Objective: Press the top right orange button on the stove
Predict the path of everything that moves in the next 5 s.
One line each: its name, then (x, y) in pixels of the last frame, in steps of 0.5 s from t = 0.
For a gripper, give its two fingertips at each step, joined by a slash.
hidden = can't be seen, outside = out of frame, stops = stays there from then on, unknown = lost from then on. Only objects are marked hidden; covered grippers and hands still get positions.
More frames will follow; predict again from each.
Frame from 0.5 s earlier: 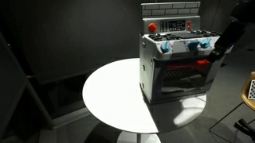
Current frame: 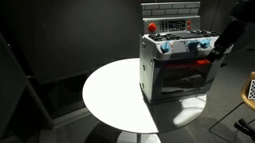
black robot gripper: (210, 61)/(217, 59) (206, 46)/(214, 44) (201, 31)/(211, 29) (197, 17)/(208, 15) (194, 16)/(207, 13) (197, 14)/(211, 10) (198, 14)/(213, 10) (199, 14)/(215, 10) (196, 17)/(211, 13) (192, 19)/(207, 16) (189, 22)/(204, 18)

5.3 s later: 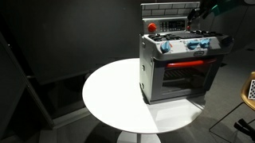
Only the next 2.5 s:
black robot gripper: (189, 22)/(204, 18) (190, 22)/(204, 19) (194, 21)/(209, 17) (202, 22)/(218, 19) (209, 24)/(225, 21) (212, 25)/(228, 22)

